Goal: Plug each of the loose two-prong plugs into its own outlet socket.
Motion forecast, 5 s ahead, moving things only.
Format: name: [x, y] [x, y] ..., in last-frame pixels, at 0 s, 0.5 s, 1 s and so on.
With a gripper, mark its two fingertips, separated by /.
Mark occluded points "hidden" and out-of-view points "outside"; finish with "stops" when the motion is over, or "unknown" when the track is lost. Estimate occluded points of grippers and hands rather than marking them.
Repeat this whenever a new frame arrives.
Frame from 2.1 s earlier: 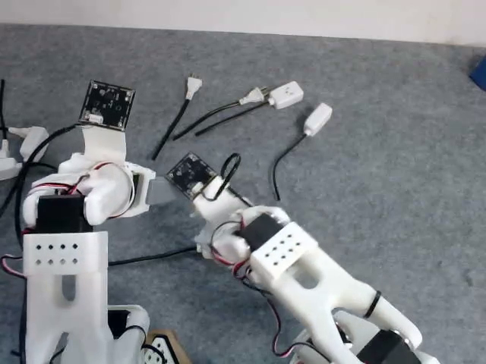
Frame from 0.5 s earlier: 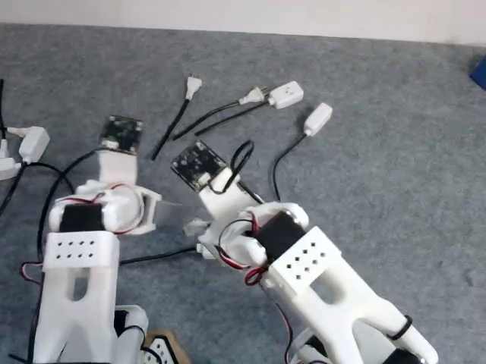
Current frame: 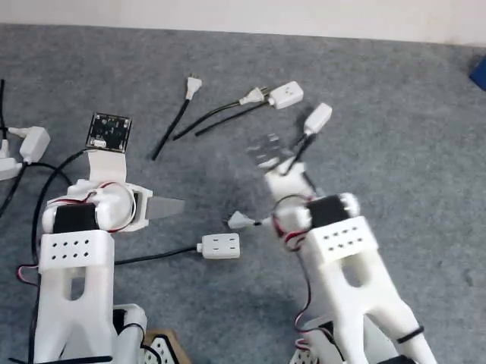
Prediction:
white two-prong plug: [241, 221] [242, 224] hidden hidden hidden hidden hidden hidden [231, 199] [221, 203] hidden
left gripper: [185, 207]/[184, 202] [185, 207]/[184, 202] [168, 203]/[167, 199] [165, 203]/[164, 199] [159, 203]/[158, 199] [156, 203]/[155, 199] [156, 203]/[155, 199] [156, 203]/[155, 199] [160, 200]/[159, 196] [198, 212]/[200, 206] [206, 220]/[208, 214]
right gripper: [267, 224]/[287, 212] [267, 237]/[286, 223] [242, 243]/[258, 225] [236, 239]/[252, 222] [237, 235]/[250, 220] [238, 232]/[248, 220] [239, 229]/[246, 220] [239, 228]/[246, 219] [226, 206]/[234, 197] [217, 209]/[226, 200] [212, 214]/[220, 206]

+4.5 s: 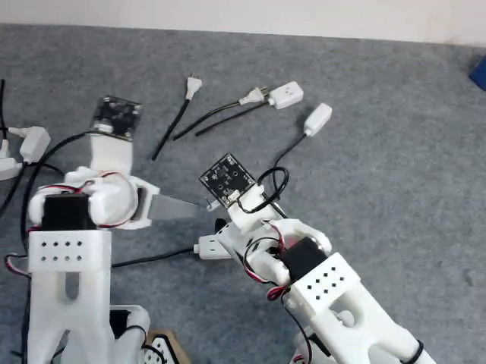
left gripper: [198, 212]/[200, 206] [206, 220]/[208, 214] [213, 229]/[215, 222] [214, 231]/[215, 226] [210, 233]/[212, 227] [209, 233]/[211, 228] [193, 223]/[194, 216] [197, 232]/[198, 225] [203, 244]/[204, 238] [193, 241]/[194, 235] [188, 235]/[188, 229]
right gripper: [217, 209]/[226, 200] [212, 214]/[220, 206] [206, 220]/[215, 211] [202, 221]/[210, 212] [202, 223]/[210, 214] [201, 224]/[210, 215] [204, 232]/[213, 223] [205, 232]/[213, 223] [205, 231]/[213, 221] [205, 227]/[213, 218] [215, 228]/[224, 221]

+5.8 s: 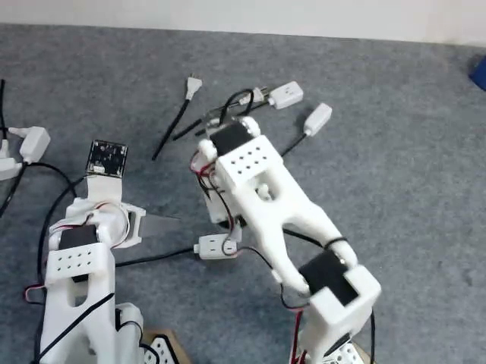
white two-prong plug: [236, 230] [231, 233] [227, 239] [226, 242] [228, 244] stops
right gripper: [231, 231]/[241, 225] [226, 233]/[237, 228] [221, 239]/[232, 233] [221, 242]/[231, 237] [222, 244]/[233, 239] stops

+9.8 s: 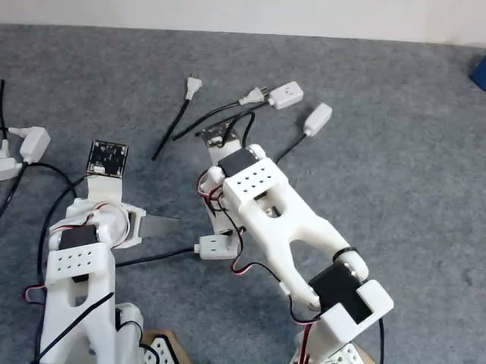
white two-prong plug: [232, 239] [232, 239] [234, 251] [236, 264] hidden hidden hidden hidden hidden hidden hidden
left gripper: [179, 226]/[180, 219] [179, 226]/[180, 219] [179, 226]/[180, 219] [179, 226]/[180, 219] [179, 225]/[179, 218] [178, 224]/[178, 216] [177, 222]/[178, 215] [172, 215]/[172, 208] [167, 208]/[167, 202] [163, 201]/[162, 196] [180, 206]/[180, 200]
right gripper: [227, 239]/[238, 234] [227, 239]/[238, 234] [229, 253]/[239, 246] [232, 267]/[240, 258] [230, 274]/[238, 265] [228, 279]/[235, 269] [226, 284]/[232, 274] [218, 265]/[226, 255] [211, 246]/[219, 237] [204, 227]/[212, 218] [209, 221]/[218, 212]

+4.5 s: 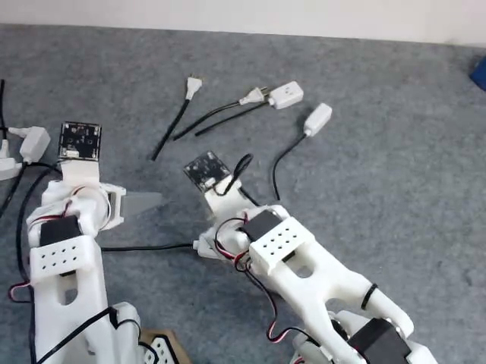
white two-prong plug: hidden hidden hidden [226, 202] hidden hidden [209, 231] [212, 229] [216, 227] hidden [216, 227]
left gripper: [163, 201]/[162, 196] [180, 206]/[180, 200] [197, 212]/[199, 204] [212, 216]/[215, 207] [219, 218]/[222, 210] [225, 219]/[227, 212] [219, 219]/[222, 212] [206, 216]/[208, 209] [189, 210]/[189, 205] [175, 219]/[175, 214] [174, 224]/[175, 219]
right gripper: [204, 227]/[212, 218] [209, 221]/[218, 212] [215, 215]/[224, 206] [219, 210]/[228, 201] [219, 211]/[228, 202] [217, 213]/[228, 202] [211, 222]/[228, 206] [229, 228]/[248, 212] [263, 229]/[282, 218] [204, 242]/[217, 223] [212, 236]/[223, 218]

